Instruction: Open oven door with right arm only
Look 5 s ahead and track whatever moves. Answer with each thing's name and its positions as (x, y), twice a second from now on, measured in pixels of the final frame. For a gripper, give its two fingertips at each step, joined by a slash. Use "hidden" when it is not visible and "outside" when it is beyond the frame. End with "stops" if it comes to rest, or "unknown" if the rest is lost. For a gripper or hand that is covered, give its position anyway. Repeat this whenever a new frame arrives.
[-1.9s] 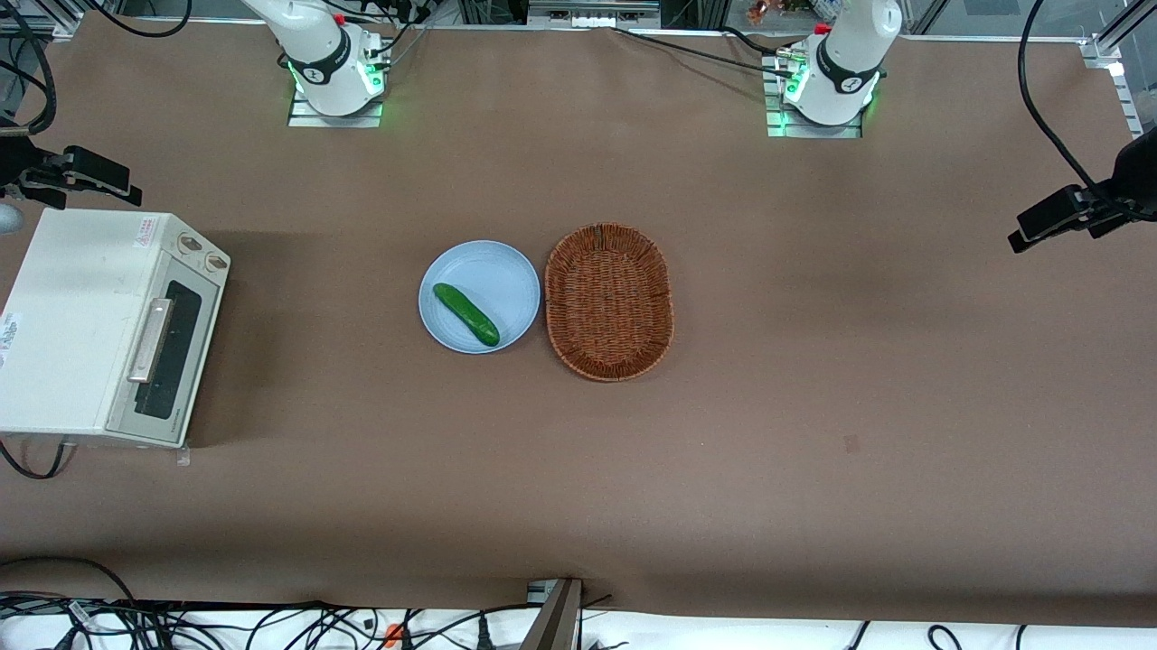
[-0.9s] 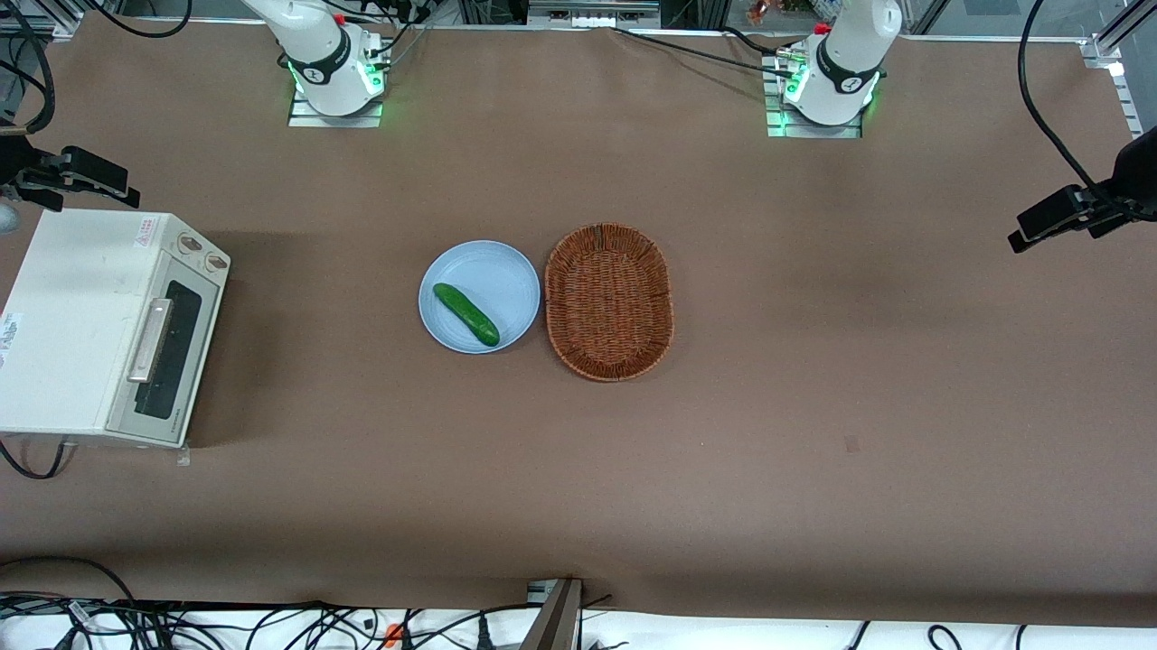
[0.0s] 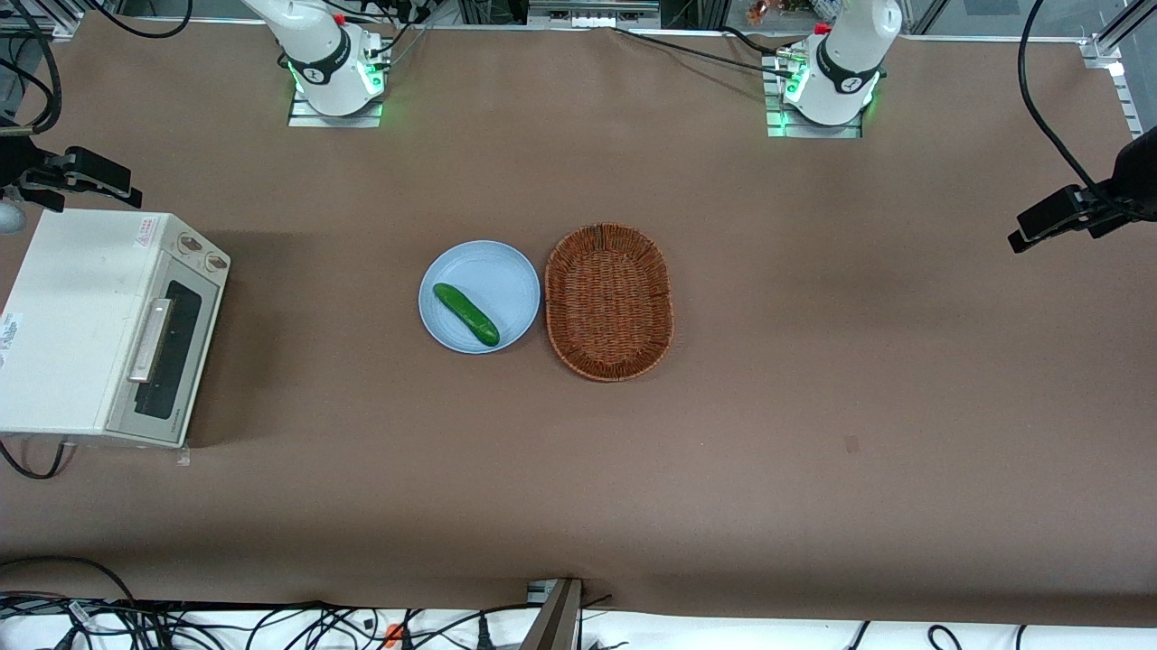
toaster oven door: (163, 354) (163, 354) (163, 354) (163, 354) (163, 354) (163, 354) (163, 354) (163, 354) (166, 354) (177, 354) (193, 355)
gripper: (67, 206)/(137, 202) (112, 232)/(181, 225) (151, 280)/(195, 275) (180, 313)/(187, 312) (172, 329)/(172, 329) (152, 331)/(152, 331) (144, 332)/(145, 332) (146, 335)/(146, 334) (149, 336)/(149, 336) (169, 339)/(170, 339) (205, 347)/(205, 347)

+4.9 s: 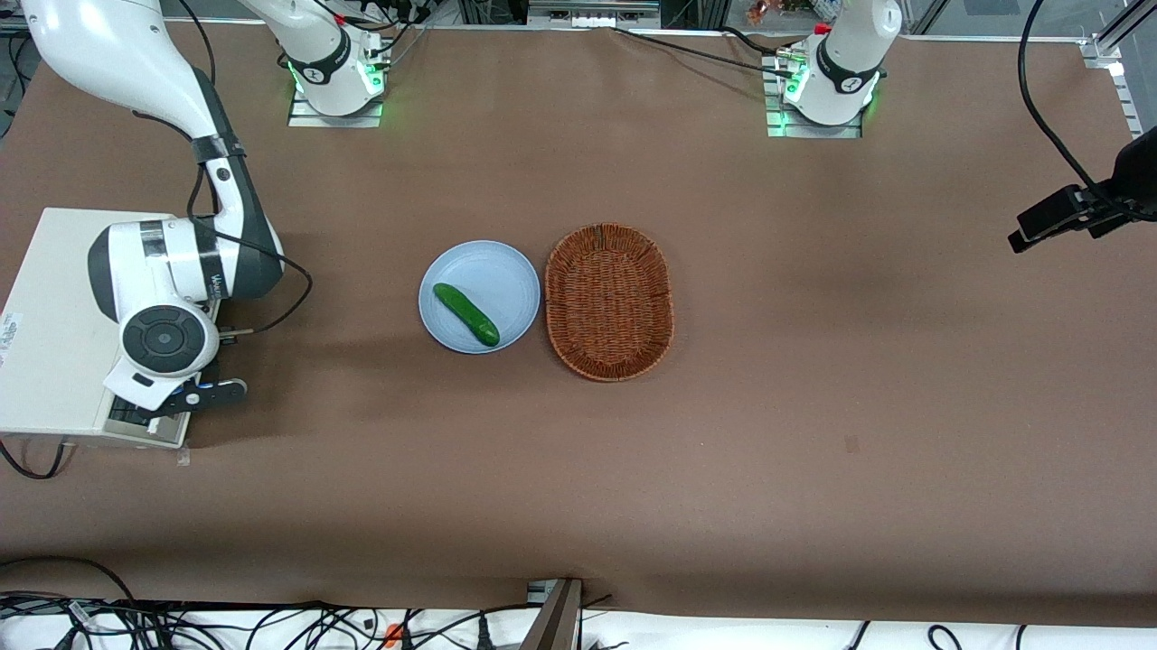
toaster oven door: (186, 354) (213, 360) (240, 366) stops
gripper: (191, 344)/(192, 344) (261, 363)/(262, 362) (290, 375)/(291, 375) (292, 375)/(292, 375) (293, 372)/(293, 372) (309, 363)/(309, 363) (307, 361)/(307, 361) (246, 361)/(262, 360) (163, 308)/(223, 306) (102, 249)/(172, 247) (56, 194)/(130, 194)

